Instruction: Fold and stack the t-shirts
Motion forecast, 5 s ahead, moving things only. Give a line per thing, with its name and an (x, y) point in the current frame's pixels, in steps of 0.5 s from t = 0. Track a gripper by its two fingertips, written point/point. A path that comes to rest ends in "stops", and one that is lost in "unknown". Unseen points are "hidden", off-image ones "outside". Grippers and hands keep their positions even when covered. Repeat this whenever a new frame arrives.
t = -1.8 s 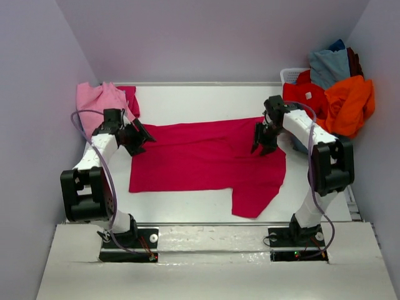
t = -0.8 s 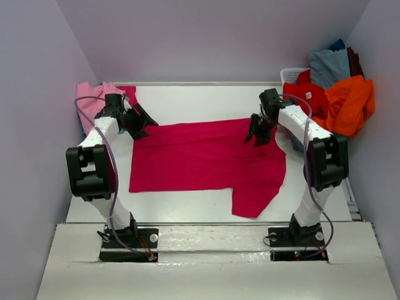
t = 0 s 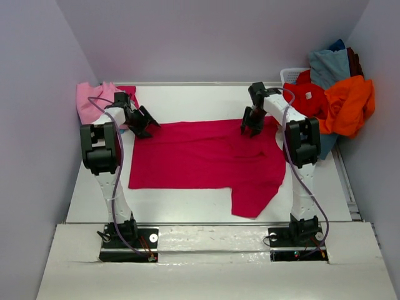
crimson t-shirt: (216, 159) (214, 154) (216, 151) stops
left gripper: (152, 136)/(161, 127) (153, 131)/(161, 121) (148, 128)/(156, 118) (145, 125)/(154, 115) (147, 129)/(157, 119) (151, 135)/(160, 124) stops
right gripper: (242, 133)/(251, 137) (242, 130)/(251, 134) (241, 125)/(250, 128) (248, 121)/(257, 124) (253, 124)/(262, 127) (260, 123)/(269, 127) (278, 116)/(289, 121) (298, 117)/(308, 123) (314, 121)/(323, 129) (319, 122)/(328, 132) (332, 125)/(340, 136)

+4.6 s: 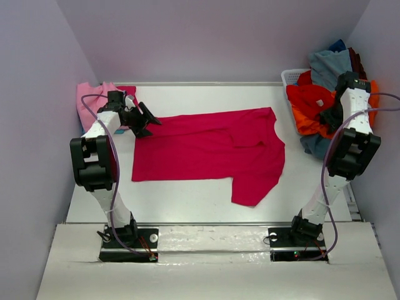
left gripper: (152, 134)/(162, 124) (154, 134)/(163, 124) (156, 137)/(165, 127) (156, 145)/(166, 134) (154, 153)/(164, 142) stops
right gripper: (320, 122)/(329, 133) (335, 126)/(343, 136) (318, 127)/(327, 138) (276, 147)/(288, 155) (266, 170)/(276, 175) (259, 199)/(268, 204) (258, 194)/(264, 198) (257, 189)/(260, 191) (255, 182)/(258, 184) (250, 167)/(254, 170) (246, 159)/(254, 163)

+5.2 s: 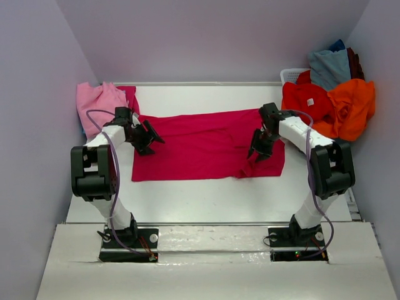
right gripper: (247, 158)/(255, 162) (253, 175)/(259, 179) (251, 185)/(257, 187) (246, 177)/(251, 179) (239, 161)/(245, 163) (242, 157)/(248, 160) (252, 172)/(259, 174) (248, 174)/(255, 176) (247, 169)/(254, 171) (247, 163)/(255, 165) (251, 153)/(259, 155)

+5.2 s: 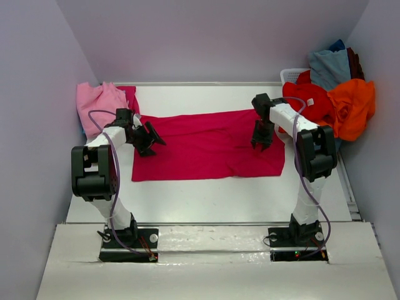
left gripper: (156, 155)/(166, 144) (156, 155)/(166, 145) (156, 155)/(166, 145) (156, 155)/(166, 145) (156, 155)/(166, 145) (156, 156)/(166, 146) (142, 165)/(154, 155) (128, 175)/(143, 164) (124, 182)/(139, 171) (131, 185)/(145, 174) (135, 185)/(146, 176)

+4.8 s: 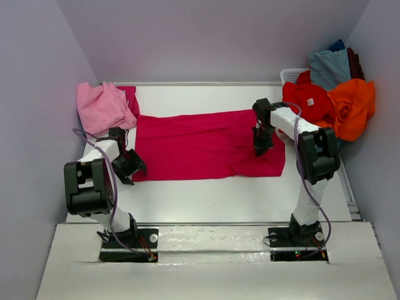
crimson t-shirt: (210, 146) (210, 146) (210, 145) (210, 144) (211, 141) (210, 138) (209, 135) (209, 133) stops
left gripper: (134, 184)/(146, 174) (137, 184)/(144, 178) (139, 179)/(141, 177) (137, 172)/(139, 170) (134, 159)/(136, 157) (135, 152)/(137, 150) (136, 144)/(138, 142) (136, 135)/(138, 133) (137, 135)/(139, 133) (138, 132)/(140, 130) (137, 133)/(145, 126)
right gripper: (256, 156)/(258, 156) (256, 156)/(258, 156) (256, 155)/(258, 155) (257, 151)/(259, 152) (259, 142)/(261, 142) (261, 128)/(263, 129) (258, 116)/(260, 116) (256, 109)/(258, 110) (257, 107)/(259, 108) (260, 107)/(262, 107) (256, 108)/(263, 110)

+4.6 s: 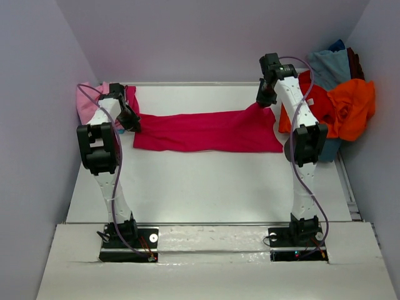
left gripper: (139, 132)/(141, 130) (137, 133)/(146, 126) (135, 136)/(148, 126) (134, 141)/(148, 129) (134, 144)/(149, 133) (131, 148)/(145, 137) (130, 150)/(141, 139) (130, 147)/(139, 138) (131, 148)/(138, 141) (133, 147)/(137, 143) (133, 148)/(136, 146)
right gripper: (260, 107)/(262, 107) (255, 108)/(264, 110) (254, 118)/(265, 121) (255, 134)/(266, 137) (257, 144)/(264, 146) (257, 147)/(264, 149) (258, 149)/(263, 151) (258, 151)/(263, 152) (258, 153)/(262, 154) stops

